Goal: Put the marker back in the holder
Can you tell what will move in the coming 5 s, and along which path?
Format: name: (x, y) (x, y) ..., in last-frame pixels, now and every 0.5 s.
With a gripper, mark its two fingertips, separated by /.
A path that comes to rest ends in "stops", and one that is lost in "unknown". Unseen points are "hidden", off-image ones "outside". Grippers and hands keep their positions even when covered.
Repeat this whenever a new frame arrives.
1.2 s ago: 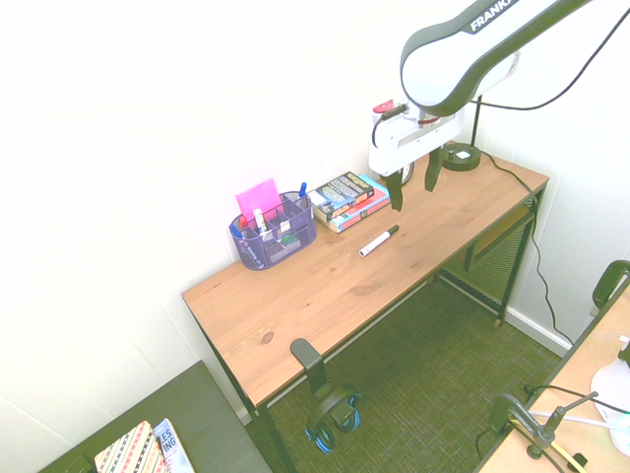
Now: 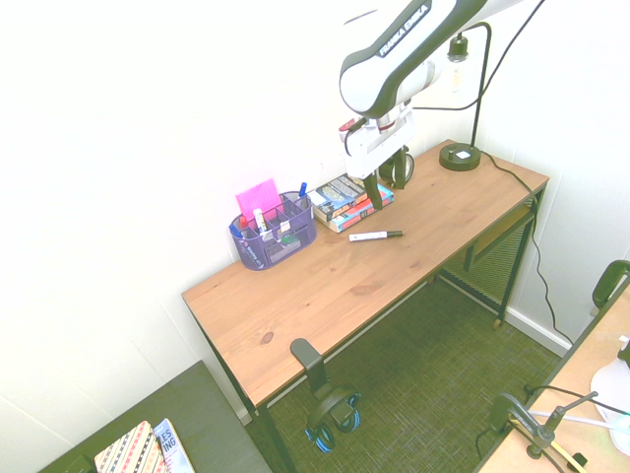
white marker with black cap: (376, 236) (376, 236) (376, 236) (376, 236) (376, 236) (376, 236) (374, 236) (363, 214) (338, 197) (307, 186) (298, 187)
robot gripper: (379, 209)/(401, 188) (366, 223)/(385, 204) (365, 238)/(380, 220) (367, 246)/(378, 228) (368, 244)/(376, 231) (369, 241)/(373, 234) (367, 239)/(370, 234) (353, 213)/(356, 209) (327, 191)/(332, 188) (298, 175)/(305, 172) (291, 174)/(298, 171)

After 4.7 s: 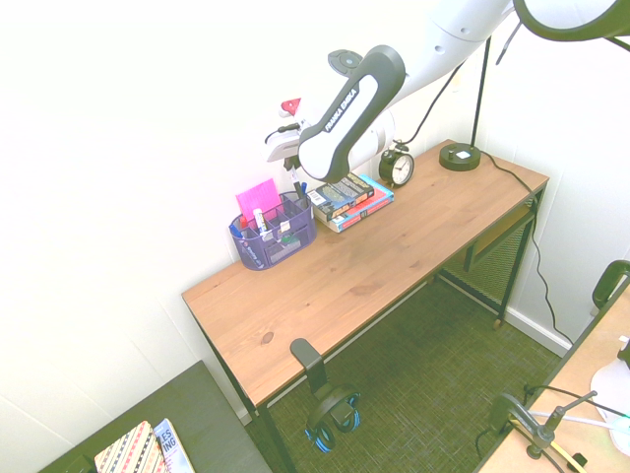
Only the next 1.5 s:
white marker with black cap: (296, 182) (299, 189) (301, 195) (300, 205)
robot gripper: (288, 169)/(296, 167) (292, 176)/(299, 173) (292, 182)/(302, 177) (286, 184)/(309, 174)

